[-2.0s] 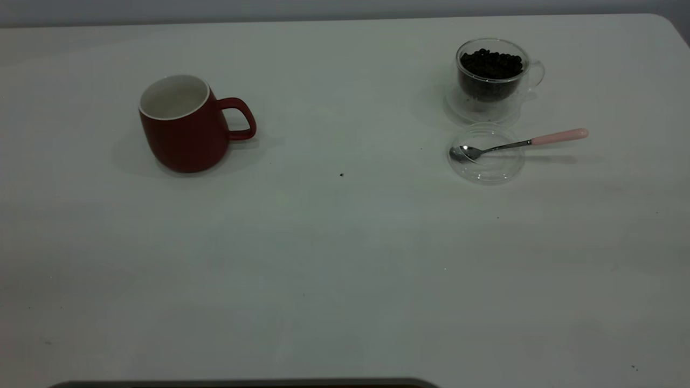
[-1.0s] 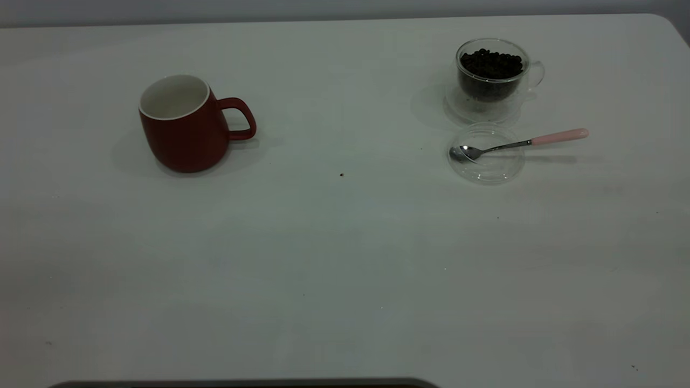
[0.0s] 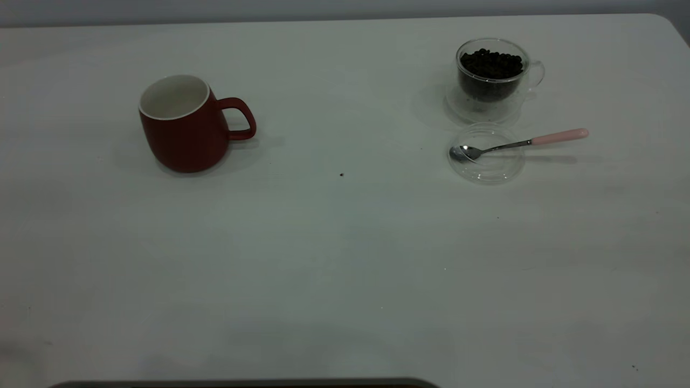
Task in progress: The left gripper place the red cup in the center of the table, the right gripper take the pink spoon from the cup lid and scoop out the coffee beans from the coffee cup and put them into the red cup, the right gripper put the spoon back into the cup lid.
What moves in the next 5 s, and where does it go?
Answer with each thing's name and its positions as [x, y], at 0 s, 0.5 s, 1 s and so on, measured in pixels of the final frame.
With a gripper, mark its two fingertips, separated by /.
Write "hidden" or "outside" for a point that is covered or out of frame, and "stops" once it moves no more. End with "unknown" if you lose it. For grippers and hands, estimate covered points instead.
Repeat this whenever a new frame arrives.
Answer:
red cup: [190, 123] [190, 123] [190, 123] [190, 123] [204, 119] [258, 112] [302, 108] [310, 109] stops
robot's left gripper: outside outside outside/[38, 82] [90, 89]/[106, 114] [144, 96]/[147, 128] [204, 97]/[205, 130] [262, 89]/[264, 122] [155, 29]/[166, 62] outside outside outside

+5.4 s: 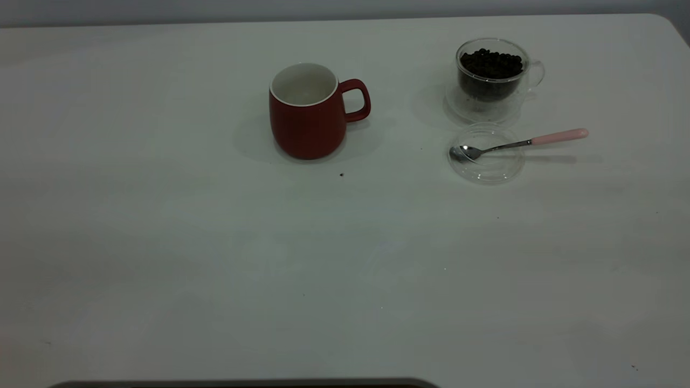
robot's right gripper: outside outside outside outside outside outside [664, 43]/outside [611, 71]/[651, 75] [608, 119]/[633, 138] [585, 122]/[600, 147] [563, 119]/[576, 144]

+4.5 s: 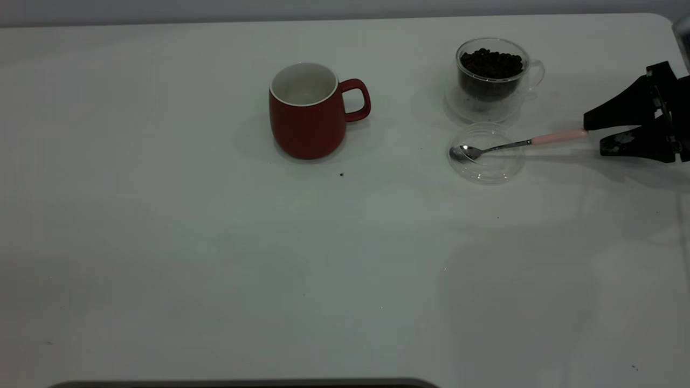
pink-handled spoon: [519, 144] [519, 144] [517, 142] [516, 139] [540, 107] [536, 20] [532, 34] [535, 52] [539, 54] [544, 50] [553, 43]
robot's right gripper: [585, 122]/[600, 148] [562, 119]/[575, 143] [546, 127]/[559, 151] [546, 137]/[549, 144] [576, 111]/[578, 115] outside/[578, 2] [560, 40]/[563, 43] [555, 47]/[559, 51] [557, 49]/[560, 53] [571, 42]/[574, 47] [590, 34]/[592, 40]

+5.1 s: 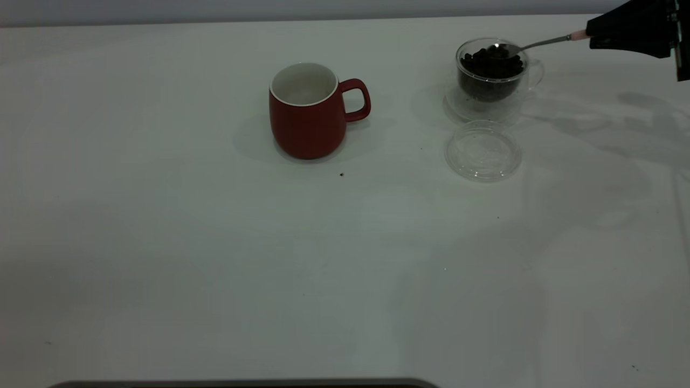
pink-handled spoon: [555, 41] [545, 32] [517, 27] [414, 23] [355, 42] [352, 47] [360, 32] [435, 33] [549, 86] [531, 117] [522, 131]
robot's right gripper: [589, 33]/[591, 40] [581, 27]/[581, 35] [564, 25]/[565, 32] [453, 7]/[454, 15] [378, 36]/[382, 42] [379, 38]/[383, 43] [373, 28]/[376, 28] outside [582, 58]/[585, 60] [559, 113]/[563, 115] [540, 137]/[545, 141]

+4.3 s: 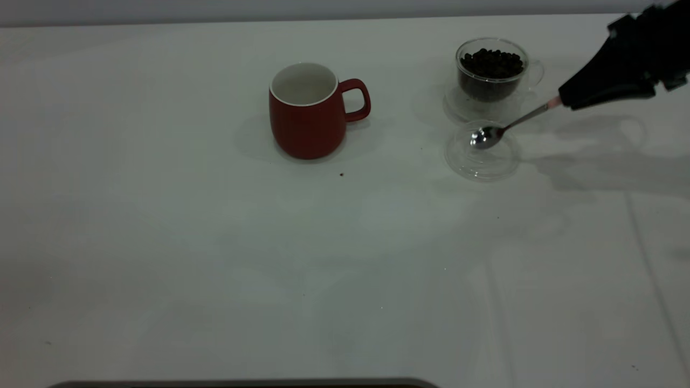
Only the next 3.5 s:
pink-handled spoon: [535, 112] [525, 126] [515, 141] [508, 152] stops
robot's right gripper: [564, 99]/[567, 101] [545, 128]/[549, 131] [538, 144]/[552, 155] [541, 128]/[560, 138] outside/[505, 17] outside outside outside

